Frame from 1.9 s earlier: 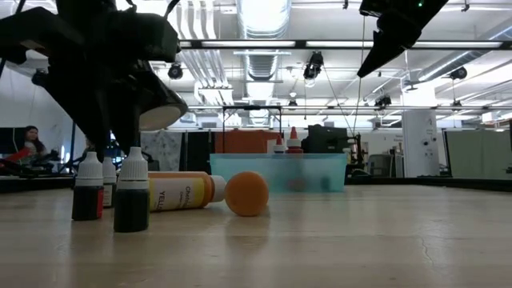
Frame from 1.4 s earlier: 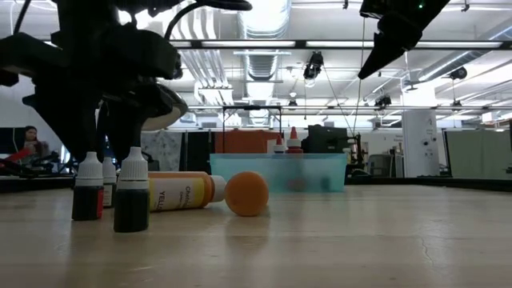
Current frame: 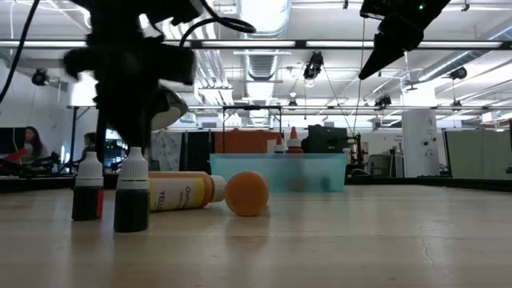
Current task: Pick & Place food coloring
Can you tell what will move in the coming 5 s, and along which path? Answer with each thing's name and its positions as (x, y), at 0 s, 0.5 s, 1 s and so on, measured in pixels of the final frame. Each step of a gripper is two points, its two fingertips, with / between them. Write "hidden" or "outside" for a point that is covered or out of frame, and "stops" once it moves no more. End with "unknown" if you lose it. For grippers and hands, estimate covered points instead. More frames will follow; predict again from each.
small dropper bottle with white label: (136, 157) (198, 152) (235, 150) hidden hidden hidden hidden hidden hidden hidden hidden
small dropper bottle with red label: (89, 189) (89, 189) (89, 189) (89, 189) (89, 189) (89, 189) (89, 189) (89, 189) (89, 189) (89, 189) (133, 156)
robot's left gripper: (154, 157)/(152, 157) (228, 110)/(230, 109) (241, 155)/(243, 156) (239, 168)/(241, 169) (239, 163)/(244, 165) (237, 88)/(234, 81) (167, 73)/(136, 55) (139, 146)/(101, 140) (119, 172)/(79, 170) (116, 175)/(89, 173) (107, 179)/(93, 179)
robot's right gripper: (360, 79)/(360, 79) (360, 79)/(360, 79) (360, 80)/(361, 80) (360, 80)/(361, 80) (361, 83)/(362, 83) (363, 87)/(364, 87) stops

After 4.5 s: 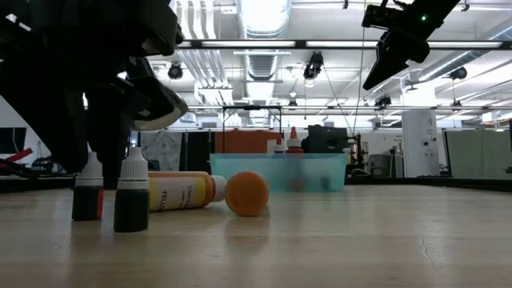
small dropper bottle with red label: (89, 189) (133, 156) (177, 122) (216, 117) (236, 138) hidden hidden hidden hidden hidden hidden
robot's left gripper: (116, 175)/(89, 173) (107, 179)/(93, 179) (131, 135)/(129, 135) (228, 96)/(229, 96) (242, 144)/(243, 144) (240, 167)/(241, 167) (237, 154)/(240, 155) (242, 86)/(239, 81) (217, 63)/(198, 50) (202, 91)/(180, 72) (170, 135)/(143, 127)
robot's right gripper: (365, 90)/(365, 89) (365, 90)/(365, 89) (365, 90)/(364, 89) (364, 90)/(364, 89) (366, 94)/(367, 94) (366, 95)/(367, 94) (366, 95)/(367, 95) (366, 95)/(367, 95) (367, 96)/(367, 94) (373, 100)/(373, 99) (373, 100)/(373, 100)

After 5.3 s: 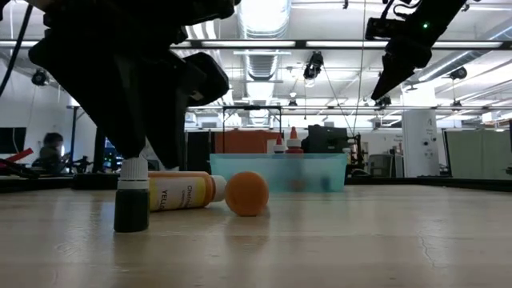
small dark green dropper bottle: (132, 192) (132, 192) (136, 191) (168, 163) (215, 121) (238, 127) (237, 157) hidden hidden hidden hidden
robot's left gripper: (177, 160)/(149, 157) (153, 183)/(122, 183) (167, 177)/(142, 177) (180, 172)/(175, 172) (235, 76)/(235, 74) (243, 115)/(244, 114) (245, 148)/(245, 148) (237, 166)/(237, 166) (232, 166)/(232, 167) (237, 114)/(237, 111) (219, 110)/(223, 105)
robot's right gripper: (373, 100)/(373, 100) (373, 100)/(373, 99) (372, 100)/(373, 99) (372, 100)/(373, 99) (373, 98)/(374, 97) (372, 96)/(373, 96) (370, 94)/(372, 93) stops

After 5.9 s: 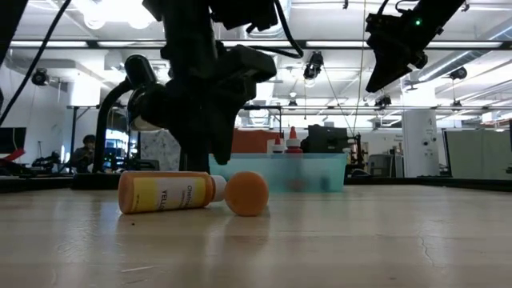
yellow food coloring bottle: (174, 191) (176, 186) (181, 182) (229, 117) (274, 62) (290, 54) (300, 53) (309, 59) (306, 66) (302, 71) (301, 75)
robot's left gripper: (216, 169)/(232, 164) (213, 200)/(229, 198) (221, 198)/(232, 197) (254, 115)/(264, 112) (295, 46)/(303, 40) (314, 41)/(321, 29) (320, 34)/(326, 22) (329, 44)/(335, 32) (326, 50)/(331, 38) (322, 59)/(328, 49) (319, 65)/(326, 54)
robot's right gripper: (368, 92)/(371, 92) (368, 92)/(371, 92) (368, 92)/(371, 92) (364, 87)/(365, 90) (346, 47)/(342, 51) (348, 55)/(339, 51) (348, 45)/(327, 32) (339, 56)/(317, 40) (332, 61)/(312, 45) (324, 65)/(311, 54) (322, 67)/(313, 59)

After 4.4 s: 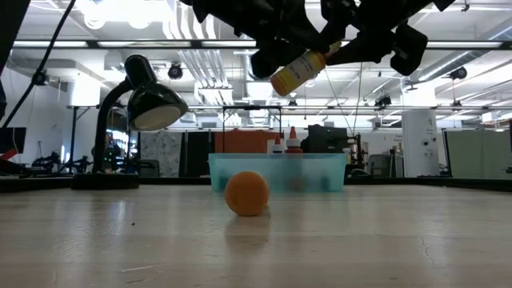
yellow food coloring bottle: (302, 70) (301, 74) (309, 86) (290, 101) (269, 125) (259, 146) (259, 162) (268, 163) (278, 164) stops
robot's left gripper: (322, 56)/(328, 46) (320, 64)/(326, 54) (301, 71)/(313, 57) (231, 48)/(246, 32) (174, 51)/(189, 43) (123, 67)/(135, 58) (112, 90)/(123, 81) (112, 92)/(121, 84) (114, 91)/(124, 83) (115, 91)/(126, 82) (117, 89)/(128, 81)
robot's right gripper: (325, 63)/(311, 51) (322, 67)/(313, 59) (329, 76)/(320, 67) (310, 96)/(304, 90) (285, 110)/(283, 108) (258, 127)/(257, 125) (260, 143)/(259, 141) (266, 146)/(267, 144) (278, 147)/(279, 145) stops

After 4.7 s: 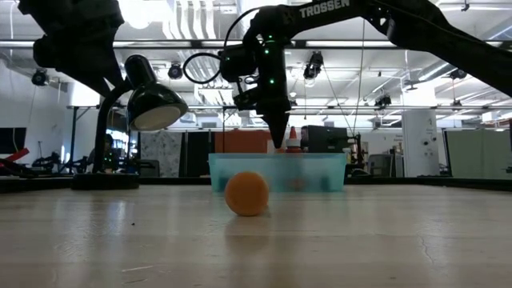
orange food coloring bottle: (246, 193) (246, 193) (246, 193) (246, 193) (246, 193) (246, 193) (246, 193) (249, 193) (248, 193) (262, 157) (265, 115)
robot's left gripper: (116, 90)/(126, 82) (120, 88)/(130, 79) (145, 103)/(156, 88) (156, 108)/(165, 87) (210, 114)/(238, 95) (256, 147)/(289, 136) (251, 165)/(290, 154) (255, 193)/(296, 184) (249, 209)/(287, 203) (289, 175)/(307, 171) (278, 109)/(286, 110)
robot's right gripper: (279, 147)/(280, 145) (272, 124)/(273, 122) (273, 57)/(275, 62) (343, 69)/(341, 74) (382, 84)/(383, 85) (396, 87)/(397, 89) (396, 90)/(397, 92) (392, 96)/(392, 97) (391, 100)/(390, 100) (394, 87)/(385, 89) (350, 76)/(340, 77)

